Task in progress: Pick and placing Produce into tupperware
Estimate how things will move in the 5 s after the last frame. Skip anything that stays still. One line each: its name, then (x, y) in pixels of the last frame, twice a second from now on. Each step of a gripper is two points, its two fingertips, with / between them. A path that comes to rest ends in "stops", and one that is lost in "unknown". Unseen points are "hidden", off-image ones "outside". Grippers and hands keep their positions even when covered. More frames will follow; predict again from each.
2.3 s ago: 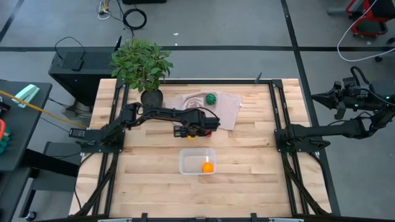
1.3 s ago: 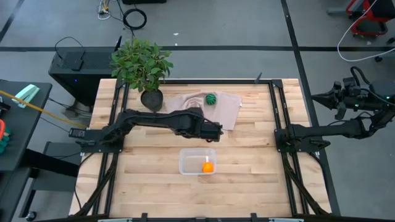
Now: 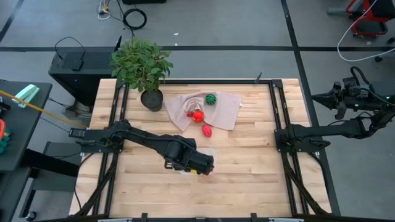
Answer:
yellow toy pineapple: (194, 168) (192, 159) (193, 156) (196, 160) (197, 162) hidden hidden (188, 165) stops
robot's left gripper: (189, 166)/(201, 167) (188, 156)/(199, 158) (187, 155)/(198, 157) (191, 159)/(202, 161) (193, 162)/(203, 163) (197, 167)/(207, 167) (196, 167)/(206, 167) (195, 167)/(207, 167) (204, 161)/(208, 161) (260, 146)/(260, 147) (237, 102)/(237, 102)

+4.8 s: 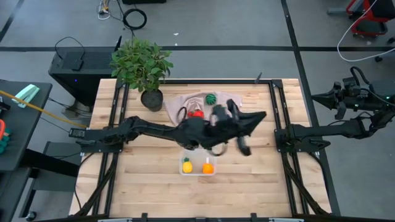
robot's left gripper: (265, 111)/(265, 111) (233, 100)/(233, 100) (202, 98)/(202, 98) (175, 112)/(175, 112) (171, 114)/(172, 114) (164, 120)/(164, 120) stops
robot's right gripper: (310, 97)/(310, 97) (310, 97)/(310, 97) (310, 95)/(310, 95) (304, 96)/(305, 95) (247, 104)/(247, 103) (217, 96)/(217, 95) (212, 98)/(214, 96) (208, 104)/(211, 95) (203, 95)/(207, 86) (210, 102)/(211, 91) (209, 101)/(210, 90)

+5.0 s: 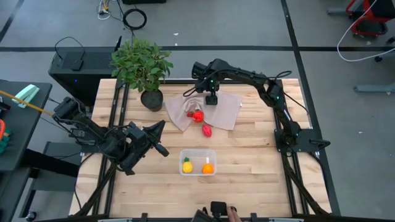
green toy watermelon: (210, 99) (210, 99) (210, 99) (210, 99) hidden hidden hidden hidden hidden hidden (199, 157)
robot's left gripper: (164, 121)/(165, 122) (164, 121)/(165, 121) (164, 121)/(165, 121) (164, 121)/(165, 122) (165, 121)/(165, 122) (165, 121)/(165, 122) (165, 121)/(166, 122) (165, 122)/(165, 123) (162, 133)/(162, 134) (158, 131)/(159, 133) (154, 127)/(156, 129)
robot's right gripper: (209, 101)/(210, 90) (212, 105)/(213, 93) (209, 107)/(210, 95) (208, 108)/(209, 97) (210, 106)/(211, 96) (211, 103)/(213, 94) (212, 109)/(214, 98) (219, 135)/(221, 122) (225, 162)/(226, 148) (216, 171)/(216, 158) (199, 165)/(200, 152)

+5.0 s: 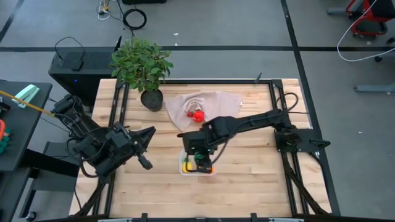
robot's right gripper: (199, 165)/(201, 153) (195, 166)/(197, 154) (193, 171)/(195, 159) (195, 172)/(198, 160) (194, 173)/(198, 160) (196, 172)/(199, 158) (196, 156)/(202, 142) (198, 128)/(209, 121) (200, 132)/(213, 126) (197, 129)/(211, 124) (196, 129)/(209, 124)

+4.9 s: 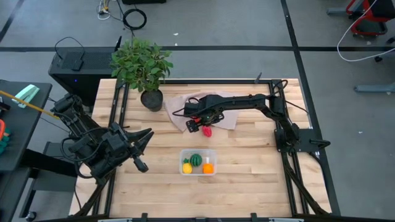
robot's right gripper: (196, 129)/(209, 124) (196, 130)/(209, 126) (201, 135)/(214, 131) (199, 134)/(212, 130) (199, 133)/(212, 129) (199, 135)/(212, 131) (199, 135)/(210, 131) (201, 134)/(209, 131) (199, 133)/(207, 129) (201, 144)/(209, 139) (204, 166)/(210, 159)

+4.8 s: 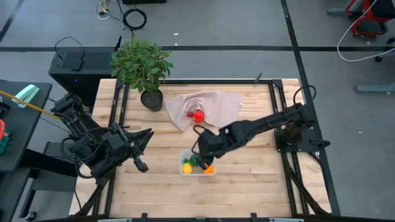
robot's right gripper: (202, 159)/(208, 153) (207, 173)/(212, 165) (199, 169)/(202, 160) (201, 163)/(204, 154) (201, 163)/(203, 153) (201, 163)/(203, 153) (201, 161)/(203, 151) (201, 162)/(203, 152) (201, 164)/(203, 152) (202, 156)/(204, 147) (203, 131)/(204, 131)

